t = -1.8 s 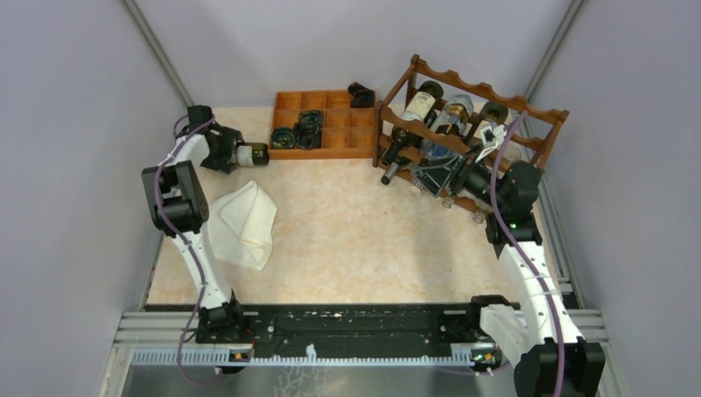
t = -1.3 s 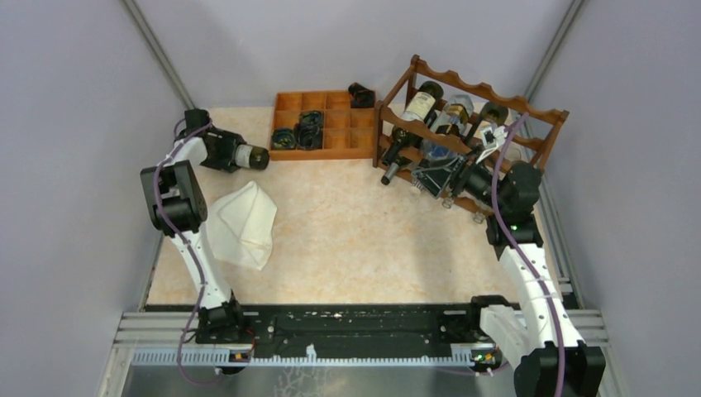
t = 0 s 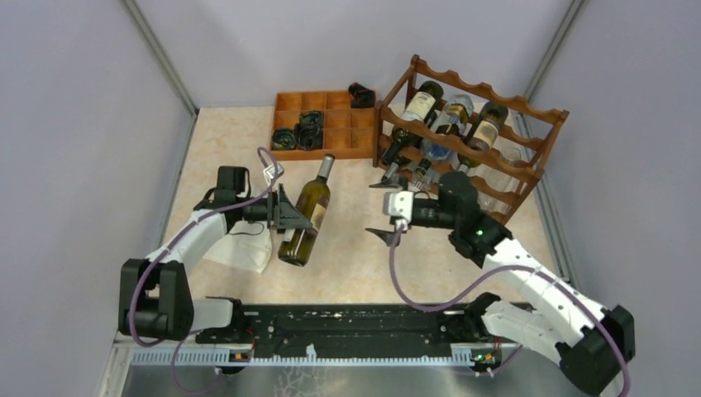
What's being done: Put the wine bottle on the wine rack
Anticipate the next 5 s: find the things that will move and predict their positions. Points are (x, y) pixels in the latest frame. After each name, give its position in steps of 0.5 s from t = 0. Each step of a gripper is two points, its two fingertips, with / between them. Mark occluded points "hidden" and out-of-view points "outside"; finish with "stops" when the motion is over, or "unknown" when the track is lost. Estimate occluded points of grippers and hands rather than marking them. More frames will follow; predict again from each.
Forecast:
green wine bottle with tan label: (307, 217) (315, 240) (322, 252) (328, 259) (335, 259) (349, 247) (376, 182) (387, 180) (392, 183) (397, 184) (396, 187)
robot's left gripper: (308, 230)/(311, 225) (317, 252)/(320, 247) (327, 264)/(330, 259) (330, 264)/(333, 259) (330, 253)/(335, 248) (295, 199)/(311, 209) (307, 206)/(315, 221) (353, 227)/(357, 241) (377, 231)/(380, 236) (385, 232)/(387, 234) (386, 234)/(387, 237)
robot's right gripper: (365, 227)/(368, 188) (340, 235)/(326, 202) (340, 259)/(319, 232) (340, 257)/(323, 234) (353, 265)/(339, 240) (350, 258)/(352, 227) (357, 195)/(380, 185) (363, 179)/(379, 187) (367, 182)/(379, 192) (373, 182)/(383, 193) (377, 179)/(388, 191)

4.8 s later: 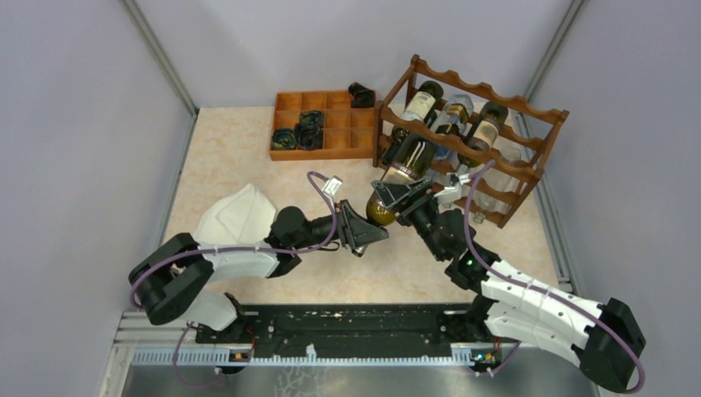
green wine bottle with tan label: (400, 184) (387, 190) (378, 195) (406, 214) (452, 215) (467, 204) (482, 193) (495, 184) (501, 174) (506, 166) (507, 163)
robot's left gripper: (387, 232)/(389, 235) (377, 233)/(378, 235) (364, 240)/(367, 241) (383, 256)/(386, 260) (422, 253)/(428, 257) (440, 238)/(448, 243) (451, 225)/(459, 230) (466, 212)/(475, 217) (476, 207)/(485, 210) (485, 204)/(495, 206) (487, 203)/(496, 205)
robot's right gripper: (376, 181)/(386, 191) (385, 176)/(399, 187) (426, 173)/(450, 174) (470, 130)/(506, 140) (490, 113)/(527, 128) (498, 112)/(535, 128) (506, 113)/(541, 129) (514, 115)/(546, 131) (511, 118)/(542, 133) (511, 126)/(549, 138) (514, 119)/(563, 123)

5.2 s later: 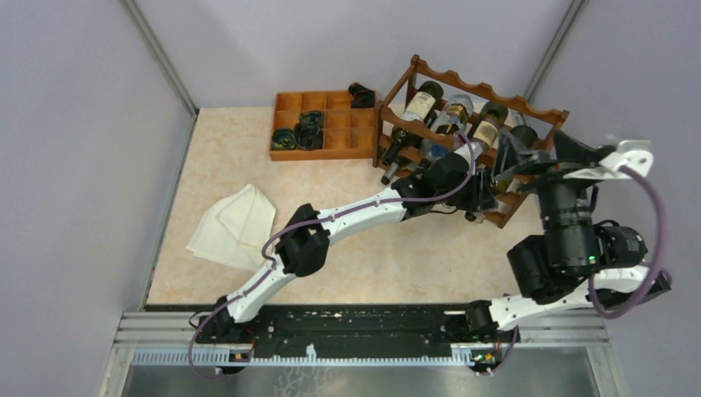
robot's right gripper: (507, 128)/(558, 129) (534, 120)/(580, 127) (538, 124)/(591, 125) (514, 77)/(558, 65) (528, 72)/(583, 60) (559, 50)/(621, 50) outside outside (479, 67)/(525, 48) (484, 144)/(512, 133) (488, 163)/(509, 151)

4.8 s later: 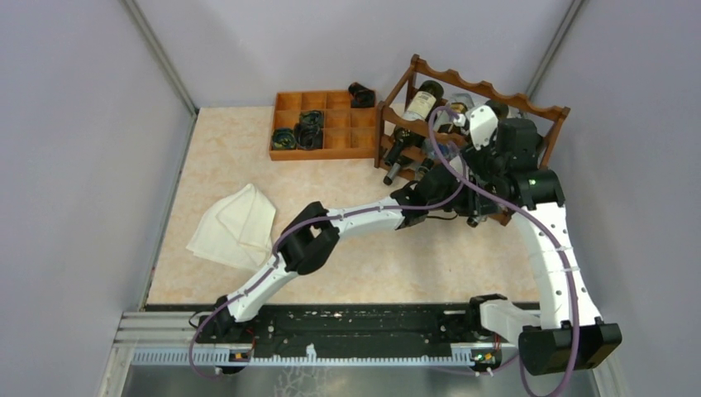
green wine bottle with tan label: (510, 167) (508, 170) (505, 169) (493, 173) (480, 181) (466, 190) (466, 191) (472, 190) (485, 187) stops
wooden wine rack: (469, 139) (469, 139) (468, 140) (461, 145) (454, 151) (447, 158) stops
orange compartment tray: (323, 125) (323, 125) (323, 125) (319, 125) (314, 125) (309, 125) stops
robot's left gripper: (491, 207)/(498, 207) (489, 206)/(495, 206) (484, 205)/(491, 204) (468, 211)/(475, 211) (449, 218)/(456, 221) (430, 225)/(437, 230) (427, 221)/(434, 228) (432, 218)/(441, 225) (451, 216)/(460, 223) (457, 214)/(466, 221) (457, 215)/(466, 221)
robot's right gripper: (483, 165)/(505, 152) (483, 159)/(502, 148) (476, 159)/(489, 150) (462, 164)/(474, 157) (447, 171)/(458, 166) (434, 177)/(446, 173) (438, 169)/(469, 162) (451, 162)/(486, 155) (444, 140)/(482, 136) (449, 137)/(488, 133) (450, 136)/(490, 132)

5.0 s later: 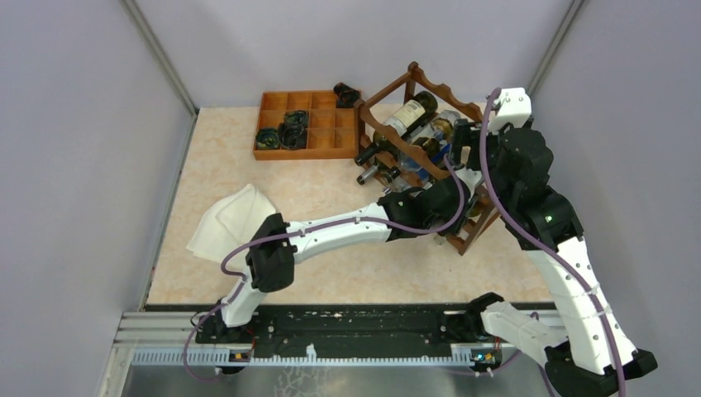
robot's left gripper: (457, 215)/(466, 221) (457, 218)/(467, 223) (456, 216)/(466, 222) (459, 206)/(473, 213) (455, 204)/(470, 214) (431, 241)/(431, 241) (435, 249)/(435, 249) (442, 237)/(442, 237) (380, 204)/(400, 227) (295, 114)/(323, 130) (265, 119)/(296, 136)
robot's right gripper: (450, 136)/(490, 132) (447, 139)/(486, 135) (446, 140)/(485, 136) (448, 138)/(488, 133) (447, 140)/(487, 136) (448, 145)/(488, 139) (447, 146)/(486, 141) (446, 147)/(486, 140) (433, 147)/(473, 139) (444, 112)/(483, 115) (467, 96)/(505, 104)

